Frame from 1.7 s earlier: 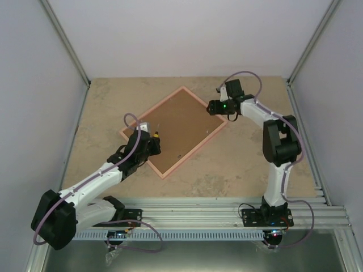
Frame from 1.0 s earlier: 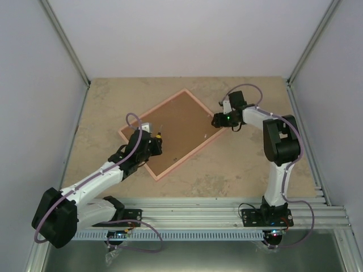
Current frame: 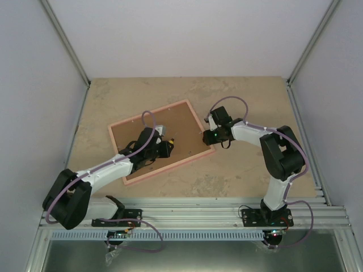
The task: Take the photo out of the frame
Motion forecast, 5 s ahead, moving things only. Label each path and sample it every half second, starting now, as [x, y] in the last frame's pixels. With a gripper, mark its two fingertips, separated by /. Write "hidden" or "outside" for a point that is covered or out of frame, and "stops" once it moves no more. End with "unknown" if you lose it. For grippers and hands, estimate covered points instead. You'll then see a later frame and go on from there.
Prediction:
pink wooden picture frame: [159, 139] [159, 139] [164, 140] [164, 140] [163, 139] [163, 139] [162, 139] [161, 139] [161, 139] [165, 138] [183, 132]
yellow and black screwdriver: [171, 142] [180, 144] [190, 147] [195, 148] [199, 149] [199, 148] [199, 147] [198, 146] [191, 144] [183, 140] [167, 136]
robot's left gripper: [170, 146]/[173, 146] [179, 148]/[181, 148] [189, 152]/[191, 152] [195, 155]/[197, 156] [198, 153]/[200, 153] [197, 152]/[200, 152] [197, 150]/[199, 150] [196, 151]/[199, 150] [190, 150]/[192, 150] [184, 145]/[186, 145] [165, 140]/[168, 139]
robot's right gripper: [204, 140]/[211, 138] [205, 137]/[208, 136] [211, 143]/[213, 143] [209, 145]/[212, 145] [208, 146]/[211, 146] [207, 145]/[210, 145] [207, 145]/[209, 145] [207, 145]/[209, 145] [206, 145]/[209, 145] [210, 144]/[212, 144] [225, 145]/[228, 145]

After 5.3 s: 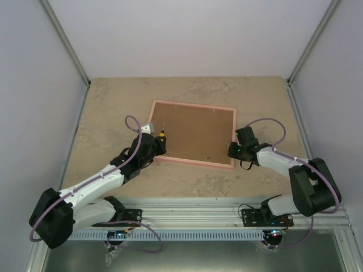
pink wooden picture frame: [192, 134] [193, 136] [173, 135] [164, 134] [164, 134] [165, 133] [167, 129] [171, 125] [177, 129] [175, 132] [175, 133]
yellow and black screwdriver: [162, 134] [162, 134] [160, 134] [159, 135] [161, 136] [166, 139] [171, 141] [176, 144] [188, 149] [196, 154] [201, 154]
robot's left gripper: [162, 139]/[164, 138] [162, 139]/[164, 138] [160, 139]/[163, 139] [157, 139]/[160, 139] [161, 142]/[163, 141] [165, 144]/[167, 144] [169, 146]/[171, 146] [176, 148]/[178, 148] [187, 152]/[189, 152] [195, 159]/[197, 159] [199, 158]/[201, 158]
robot's right gripper: [232, 151]/[234, 152] [222, 164]/[231, 165] [191, 177]/[201, 175] [182, 163]/[194, 158] [199, 124]/[211, 121] [198, 121]/[208, 119] [203, 127]/[208, 125] [210, 135]/[213, 134] [214, 148]/[217, 147] [210, 152]/[215, 152] [211, 151]/[214, 151]

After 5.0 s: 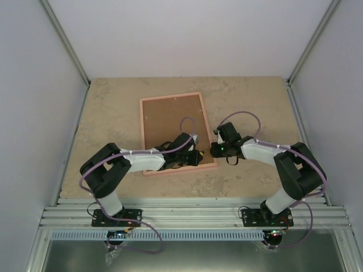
pink wooden picture frame: [175, 133] [174, 133] [173, 133] [172, 133] [171, 134] [171, 134] [171, 134] [171, 134] [172, 136] [174, 141] [176, 145]
yellow and black screwdriver: [201, 154] [202, 152] [202, 151] [202, 150] [194, 146] [197, 147] [201, 149] [198, 149] [195, 148] [190, 143] [184, 140]
robot's left gripper: [199, 158]/[202, 158] [200, 155]/[202, 155] [200, 155]/[202, 155] [200, 154]/[202, 153] [191, 148]/[193, 147] [197, 152]/[199, 151] [200, 154]/[203, 153] [197, 153]/[200, 152] [196, 152]/[198, 152] [194, 151]/[197, 151] [183, 145]/[185, 145]
robot's right gripper: [211, 151]/[214, 151] [211, 151]/[214, 151] [211, 150]/[214, 150] [210, 150]/[213, 149] [210, 150]/[212, 149] [210, 150]/[212, 149] [210, 150]/[212, 149] [209, 150]/[212, 149] [209, 150]/[212, 149] [210, 151]/[212, 151] [214, 163]/[220, 162]

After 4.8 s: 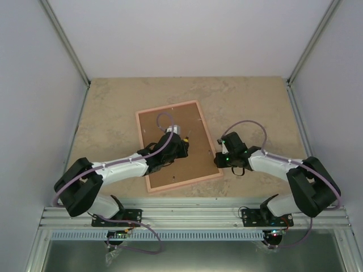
pink wooden picture frame: [176, 144] [176, 145] [177, 146] [178, 147] [180, 153] [180, 154] [179, 154] [179, 154] [179, 154] [187, 150] [197, 144]
yellow and black screwdriver: [186, 140] [181, 140] [184, 141] [189, 141] [196, 140] [198, 138] [200, 136] [200, 134] hidden hidden [160, 131]
robot's left gripper: [185, 145]/[188, 144] [179, 145]/[181, 144] [180, 144]/[183, 144] [188, 144]/[190, 144] [194, 145]/[197, 145] [197, 140]/[200, 140] [197, 138]/[199, 138] [193, 135]/[196, 134] [187, 135]/[190, 135] [174, 132]/[176, 131] [160, 136]/[162, 135]
robot's right gripper: [215, 161]/[218, 161] [206, 140]/[215, 139] [204, 132]/[211, 131] [206, 131]/[209, 131] [208, 138]/[211, 138] [208, 138]/[211, 138] [207, 137]/[210, 137] [206, 137]/[209, 137] [206, 137]/[209, 137] [214, 138]/[217, 138] [230, 138]/[234, 139]

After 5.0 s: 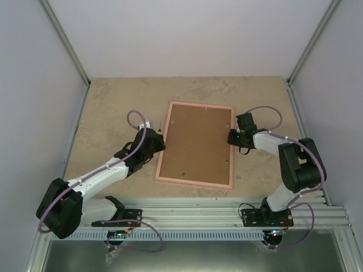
pink wooden picture frame: [197, 144] [197, 144] [187, 146] [171, 141] [169, 140] [167, 139] [167, 139] [167, 138] [169, 131] [173, 132] [169, 137]
yellow and black screwdriver: [159, 132] [157, 131] [159, 132] [161, 134] [160, 134] [160, 134] [161, 134] [161, 134] [166, 137] [179, 142] [191, 145]
robot's left gripper: [159, 137]/[162, 136] [157, 136]/[160, 135] [159, 137]/[162, 136] [160, 138]/[162, 137] [159, 138]/[161, 137] [160, 139]/[162, 138] [160, 139]/[162, 138] [161, 138]/[163, 138] [165, 141]/[168, 140] [179, 146]/[181, 146] [191, 149]/[193, 149]
robot's right gripper: [229, 139]/[235, 140] [224, 156]/[236, 157] [207, 176]/[218, 175] [177, 175]/[188, 173] [185, 140]/[196, 137] [198, 117]/[208, 115] [200, 115]/[209, 112] [203, 116]/[207, 114] [214, 126]/[217, 126] [215, 140]/[219, 140] [211, 147]/[215, 147]

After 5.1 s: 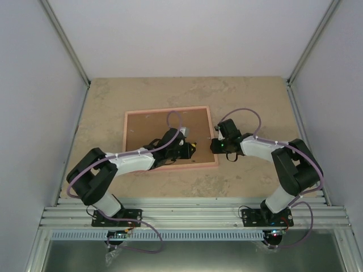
pink wooden picture frame: [168, 138] [168, 138] [168, 139] [168, 139] [168, 139] [168, 139] [173, 140] stops
yellow and black screwdriver: [193, 145] [201, 145] [204, 145] [205, 144] hidden hidden [168, 128] hidden hidden hidden hidden
robot's left gripper: [192, 149]/[195, 149] [200, 150]/[202, 150] [202, 149]/[204, 150] [202, 147]/[205, 147] [202, 146]/[204, 146] [194, 143]/[196, 143] [163, 132]/[165, 131] [127, 128]/[129, 126] [114, 137]/[116, 136] [111, 137]/[113, 135] [110, 142]/[115, 137]
robot's right gripper: [211, 147]/[216, 147] [212, 147]/[217, 147] [212, 146]/[216, 146] [213, 146]/[216, 146] [212, 145]/[215, 145] [213, 145]/[216, 145] [218, 145]/[222, 146] [221, 145]/[225, 145] stops

